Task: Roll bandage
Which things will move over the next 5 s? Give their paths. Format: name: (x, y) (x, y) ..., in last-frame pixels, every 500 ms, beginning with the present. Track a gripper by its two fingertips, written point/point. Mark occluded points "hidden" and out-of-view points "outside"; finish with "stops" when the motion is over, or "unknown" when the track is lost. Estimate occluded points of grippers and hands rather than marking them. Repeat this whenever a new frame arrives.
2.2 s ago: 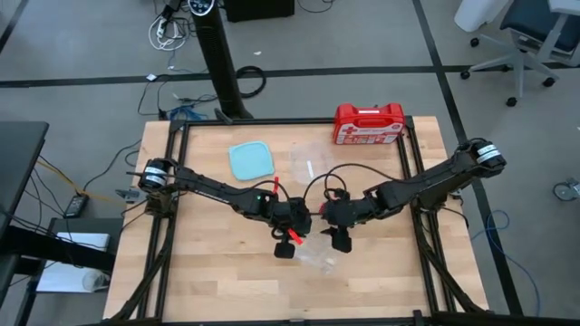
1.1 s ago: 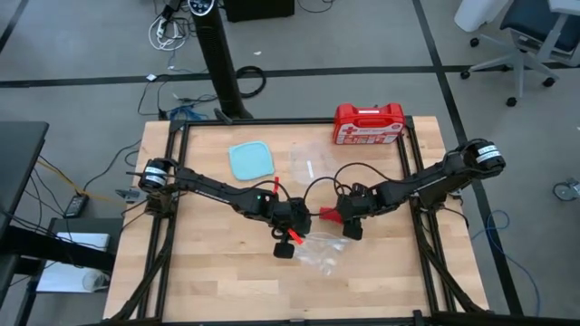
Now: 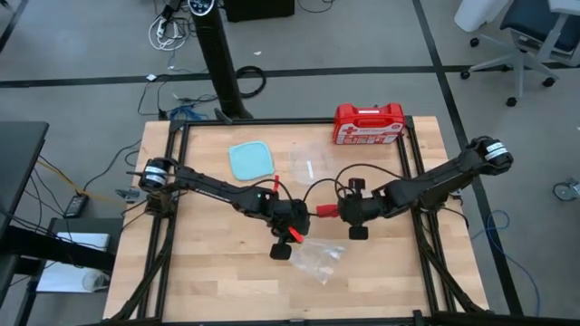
red bandage: (330, 211) (327, 229) (329, 225) (330, 224) (329, 230) (329, 228) (330, 233) (328, 232) (326, 239) (320, 238) (316, 235)
clear plastic zip bag: (317, 259) (315, 260) (315, 257) (316, 254) (316, 257) (316, 255) (310, 257) (311, 253) (309, 253) (306, 248) (306, 244)
robot's left gripper: (301, 241)/(301, 241) (302, 239)/(302, 239) (303, 236)/(303, 236) (301, 237)/(301, 237) (301, 237)/(301, 237) (300, 238)/(300, 238) (304, 238)/(304, 238) (307, 238)/(307, 238) (309, 238)/(309, 238) (313, 226)/(313, 226) (314, 227)/(314, 227)
robot's right gripper: (341, 213)/(341, 207) (340, 228)/(338, 222) (341, 229)/(339, 223) (342, 223)/(341, 217) (343, 227)/(341, 221) (341, 227)/(340, 221) (343, 231)/(342, 225) (339, 239)/(336, 233) (337, 239)/(335, 233) (333, 239)/(332, 233) (329, 238)/(326, 228)

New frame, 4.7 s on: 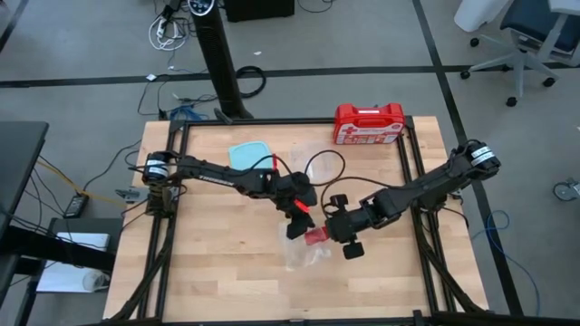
red bandage: (317, 235) (315, 235) (316, 237) (322, 235) (335, 233) (343, 232) (340, 235) (341, 230) (336, 224) (333, 229) (328, 257)
clear plastic zip bag: (304, 245) (306, 244) (312, 238) (320, 236) (334, 230) (342, 229) (341, 232) (343, 229) (340, 225) (337, 230) (332, 258)
robot's left gripper: (314, 226)/(314, 226) (315, 226)/(315, 226) (321, 218)/(321, 218) (324, 215)/(324, 215) (334, 215)/(334, 215) (335, 214)/(335, 214) (336, 217)/(336, 217) (330, 219)/(330, 219) (324, 214)/(324, 214) (320, 223)/(320, 223) (313, 254)/(313, 254)
robot's right gripper: (330, 235)/(328, 227) (329, 235)/(326, 225) (330, 240)/(327, 228) (331, 239)/(328, 227) (337, 238)/(334, 226) (346, 236)/(343, 223) (346, 239)/(341, 218) (359, 231)/(357, 210) (363, 234)/(365, 212) (363, 237)/(368, 217) (347, 254)/(352, 235)

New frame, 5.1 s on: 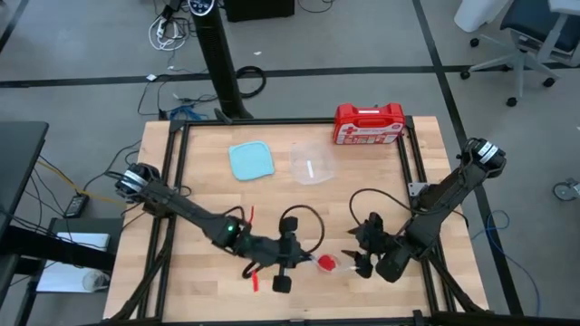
red bandage: (327, 263) (325, 260) (322, 242) (322, 241) (322, 241) (323, 241) (318, 242) stops
clear plastic zip bag: (331, 264) (327, 259) (324, 241) (324, 241) (324, 241) (324, 241) (320, 242) (316, 242) (315, 240) stops
robot's left gripper: (313, 258)/(313, 258) (308, 247)/(308, 247) (307, 235)/(307, 235) (306, 235)/(306, 235) (307, 236)/(307, 236) (306, 239)/(306, 239) (298, 231)/(298, 237) (305, 228)/(305, 237) (324, 229)/(324, 238) (322, 230)/(323, 238) (317, 222)/(318, 230)
robot's right gripper: (343, 251)/(348, 233) (334, 249)/(338, 230) (340, 244)/(345, 226) (344, 256)/(346, 237) (336, 248)/(338, 230) (337, 240)/(337, 238) (336, 239)/(336, 239) (334, 237)/(334, 237) (329, 234)/(329, 234) stops

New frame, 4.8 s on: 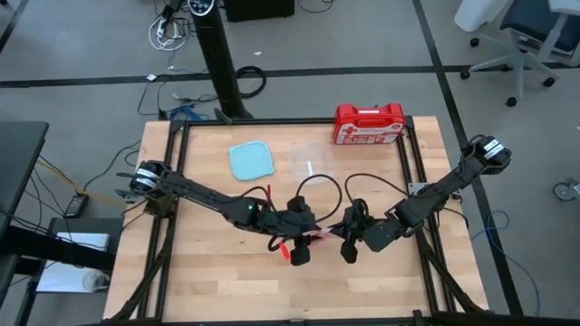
red bandage: (314, 238) (320, 238) (317, 237) (317, 237) (317, 238) (318, 239) (318, 239) (318, 239) (321, 238) (325, 230) (321, 238)
robot's left gripper: (320, 228)/(321, 236) (318, 223)/(318, 227) (317, 227)/(317, 227) (318, 229)/(318, 229) (320, 226)/(320, 230) (323, 220)/(324, 227) (326, 221)/(327, 228) (326, 228)/(326, 229) (323, 229)/(323, 229) (309, 233)/(309, 233) (305, 237)/(305, 237)

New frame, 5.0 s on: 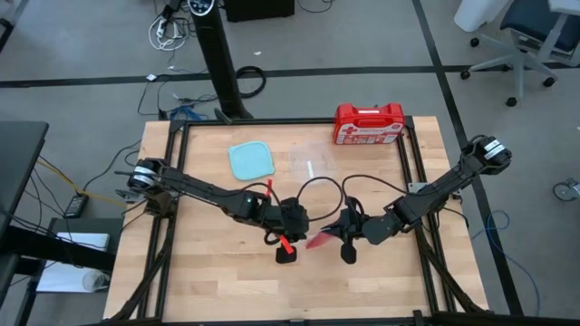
red bandage: (321, 238) (317, 238) (317, 240) (317, 240) (316, 239) (316, 240) (316, 240) (317, 241) (317, 227) (313, 196) (310, 164)
clear plastic zip bag: (318, 236) (315, 236) (315, 238) (315, 238) (314, 237) (314, 238) (314, 239) (315, 239) (315, 225) (311, 194) (308, 162)
robot's left gripper: (305, 237)/(305, 237) (306, 228)/(306, 237) (310, 223)/(310, 233) (312, 234)/(312, 237) (310, 234)/(310, 235) (302, 237)/(302, 238) (289, 241)/(289, 242) (288, 238)/(288, 247) (282, 244)/(280, 256) (307, 246)/(306, 257) (300, 209)/(300, 219)
robot's right gripper: (322, 230)/(322, 230) (322, 231)/(322, 231) (322, 231)/(322, 231) (322, 231)/(322, 231) (322, 231)/(322, 231) (322, 231)/(322, 231) (322, 231)/(322, 231) (322, 231)/(322, 231) (332, 220)/(332, 220) (324, 192)/(324, 192) (319, 155)/(319, 155)

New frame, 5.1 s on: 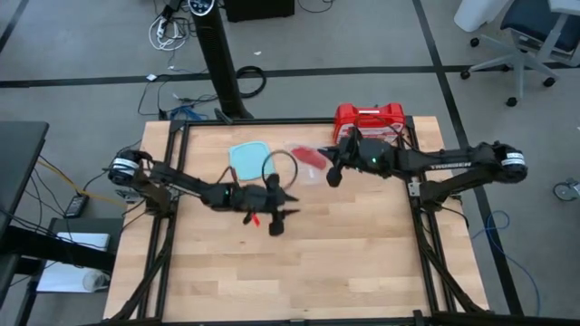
red bandage: (309, 158) (308, 168) (309, 170) (310, 167) (311, 165) (309, 166) (306, 160) (313, 171) (316, 176) (320, 177) (330, 179)
clear plastic zip bag: (307, 156) (306, 168) (306, 171) (308, 167) (310, 164) (307, 164) (306, 160) (313, 169) (316, 173) (320, 175) (329, 176)
clear plastic container: (312, 163) (312, 163) (312, 163) (312, 163) (312, 163) (312, 163) (313, 165) (318, 171) (319, 174) (321, 174) (330, 175)
robot's left gripper: (299, 201)/(300, 210) (299, 186)/(301, 194) (295, 184)/(296, 193) (294, 178)/(297, 187) stops
robot's right gripper: (318, 150)/(318, 150) (310, 171)/(310, 171) (315, 165)/(315, 165) (320, 161)/(320, 160) (323, 148)/(328, 141) (314, 165)/(317, 157) (310, 151)/(313, 144) (319, 176)/(320, 171) (315, 164)/(317, 158) (307, 168)/(309, 162) (317, 169)/(319, 165)

